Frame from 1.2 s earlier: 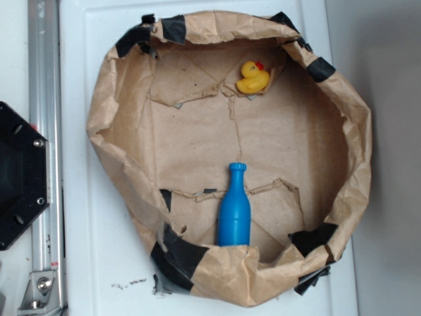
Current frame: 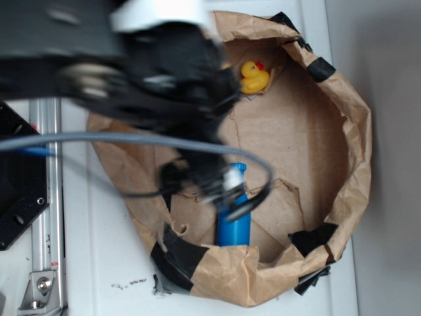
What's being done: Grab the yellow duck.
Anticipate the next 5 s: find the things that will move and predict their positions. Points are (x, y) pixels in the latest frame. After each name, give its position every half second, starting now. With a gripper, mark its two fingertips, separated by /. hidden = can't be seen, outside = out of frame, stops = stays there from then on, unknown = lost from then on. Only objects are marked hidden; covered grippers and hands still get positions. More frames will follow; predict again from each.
black robot gripper: (219, 186)/(201, 92) (265, 181)/(242, 88) (275, 167)/(252, 76) (275, 148)/(254, 59) (256, 130)/(232, 46) (262, 129)/(238, 46) (272, 136)/(249, 53) (276, 124)/(249, 46) (269, 120)/(241, 46) (249, 119)/(228, 54) (238, 117)/(224, 60)

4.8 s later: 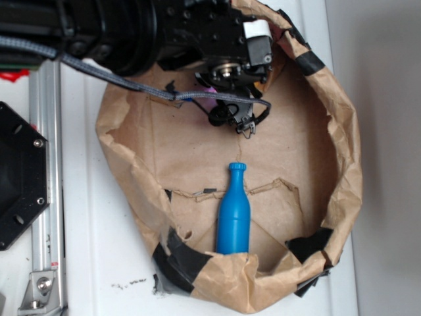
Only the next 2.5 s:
yellow rubber duck: hidden hidden hidden (248, 79) (249, 81) (230, 91)
black robot gripper: (238, 117)/(224, 58) (241, 116)/(227, 61) (254, 113)/(235, 58) (263, 110)/(242, 57) (261, 105)/(244, 65) (240, 115)/(225, 74)

